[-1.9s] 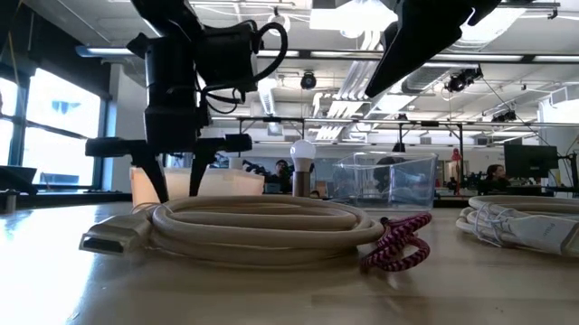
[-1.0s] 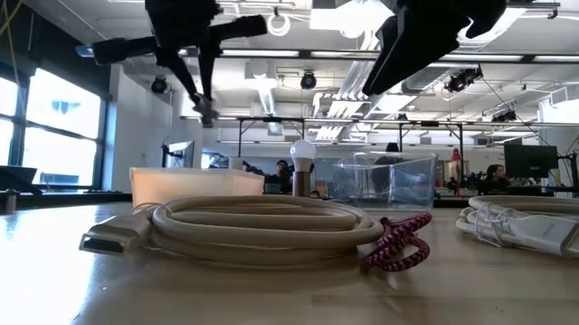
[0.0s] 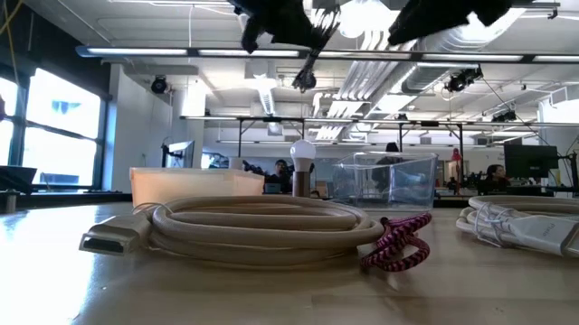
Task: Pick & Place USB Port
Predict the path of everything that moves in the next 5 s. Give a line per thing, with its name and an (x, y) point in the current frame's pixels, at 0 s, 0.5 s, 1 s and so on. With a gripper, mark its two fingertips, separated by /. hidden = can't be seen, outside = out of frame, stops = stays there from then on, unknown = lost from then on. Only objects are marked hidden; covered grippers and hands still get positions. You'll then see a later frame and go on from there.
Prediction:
black bundled cable: (317, 51) (322, 29) (318, 4) hidden hidden hidden hidden (322, 8) (359, 44) (355, 98) (364, 138)
robot's left gripper: (321, 44)/(321, 44) outside outside outside outside outside outside outside outside (218, 18)/(209, 24) (196, 27)/(186, 35)
robot's right gripper: (390, 40)/(391, 30) outside outside outside outside outside outside outside (352, 48)/(353, 47) (360, 114)/(362, 113) (368, 131)/(374, 130)

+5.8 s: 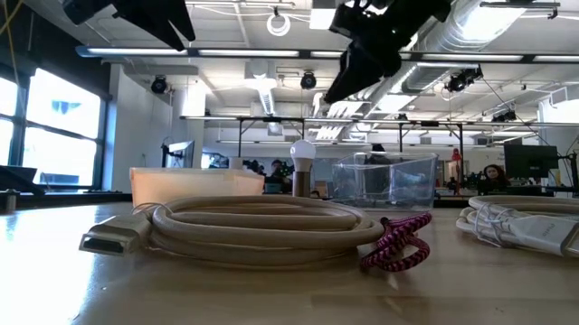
teal bundled cable: hidden hidden hidden hidden hidden hidden hidden hidden (296, 184) (345, 131) (392, 125)
robot's left gripper: (193, 39)/(184, 48) (195, 37)/(186, 46) (196, 37)/(188, 46) (196, 37)/(188, 46) (196, 37)/(187, 46) (196, 38)/(187, 47) (195, 39)/(186, 48) (194, 40)/(186, 48) (185, 58)/(176, 67) (179, 63)/(169, 71) (176, 63)/(165, 71)
robot's right gripper: (328, 103)/(326, 102) (318, 137)/(313, 129) (315, 156)/(309, 150) (306, 176)/(301, 169) (304, 193)/(300, 186) (300, 196)/(297, 191) (295, 213)/(293, 207) (294, 212)/(294, 208) (270, 184)/(270, 183) (327, 124)/(327, 123) (379, 124)/(379, 124)

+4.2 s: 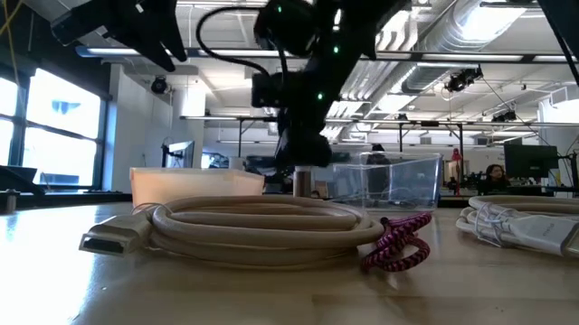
teal bundled cable: (297, 162) (376, 110) (402, 135) (389, 182) (384, 201) stops
white coiled cable: (537, 224) (537, 224) (537, 224) (537, 224) (537, 224) (537, 224) (537, 224) (537, 224) (516, 196) (423, 78) (434, 60)
robot's left gripper: (184, 60)/(174, 69) (178, 61)/(168, 69) (175, 64)/(164, 72) (176, 63)/(165, 71) (176, 63)/(165, 71) (180, 62)/(169, 70) (186, 60)/(175, 68) (191, 57)/(180, 65) (208, 45)/(200, 53) (254, 37)/(244, 41) (281, 67)/(272, 69)
robot's right gripper: (279, 161)/(279, 160) (357, 115)/(357, 114) (381, 140)/(383, 137) (378, 144)/(383, 135) (394, 57)/(393, 62) (447, 89)/(441, 101) (541, 168)/(523, 183) (576, 230)/(558, 239) (485, 216)/(484, 216) (381, 85)/(380, 85) (380, 69)/(379, 69)

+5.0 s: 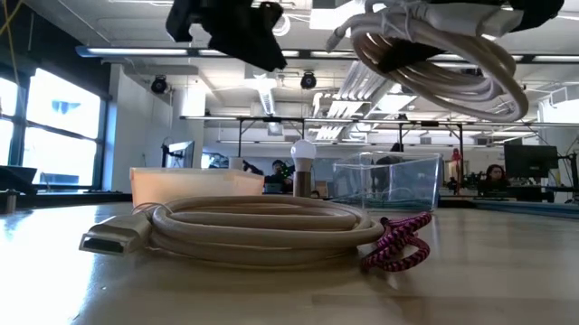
white coiled cable: (434, 60) (425, 64) (412, 73) (404, 69) (412, 63) (412, 63) (412, 63) (393, 57) (379, 39) (373, 31) (367, 33)
robot's left gripper: (281, 67)/(272, 69) (307, 83)/(296, 88) (313, 79)/(302, 84) (313, 76)/(301, 81) (321, 73)/(316, 76) (325, 69)/(313, 76) (325, 70)/(312, 76) (333, 54)/(303, 47) (341, 41)/(321, 13) (343, 30)/outside (347, 17)/outside
robot's right gripper: (380, 69)/(379, 69) (371, 74)/(370, 74) (364, 80)/(364, 80) (360, 75)/(360, 75) (362, 75)/(362, 75) (363, 75)/(362, 75) (362, 75)/(361, 75) (355, 66)/(354, 66) outside outside (355, 7)/(355, 6)

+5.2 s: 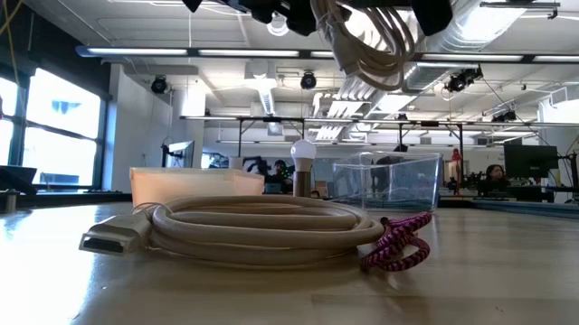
white coiled cable: (365, 34) (366, 30) (369, 27) (371, 16) (380, 10) (373, 10) (348, 5) (260, 39) (219, 83) (209, 112) (228, 159)
robot's left gripper: (348, 14)/outside outside outside outside outside outside outside (249, 60)/(248, 60) (203, 107)/(201, 107) (203, 127)/(201, 128) (216, 119)/(204, 125)
robot's right gripper: (351, 5)/(351, 4) (346, 3)/(346, 2) (345, 3)/(346, 2) (345, 4)/outside outside outside outside outside outside outside outside

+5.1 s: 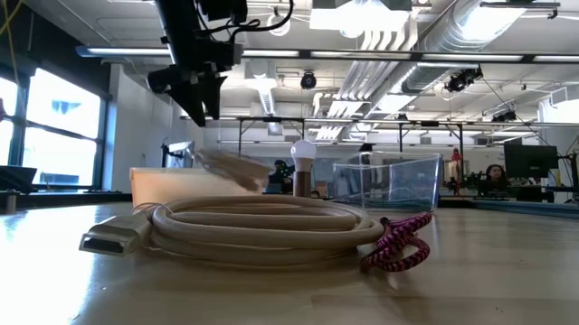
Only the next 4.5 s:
white coiled cable: (232, 169) (226, 175) (226, 175) (226, 175) (226, 175) (228, 176) (223, 175) (218, 152) (213, 129) (203, 124)
robot's left gripper: (216, 119)/(202, 126) (209, 116)/(194, 126) (211, 124)/(194, 123) (216, 123)/(207, 126) (214, 147)/(204, 150) (220, 160)/(208, 164) (215, 162)/(210, 164) (220, 161)/(219, 162) (221, 124)/(220, 124) (206, 95)/(206, 96)

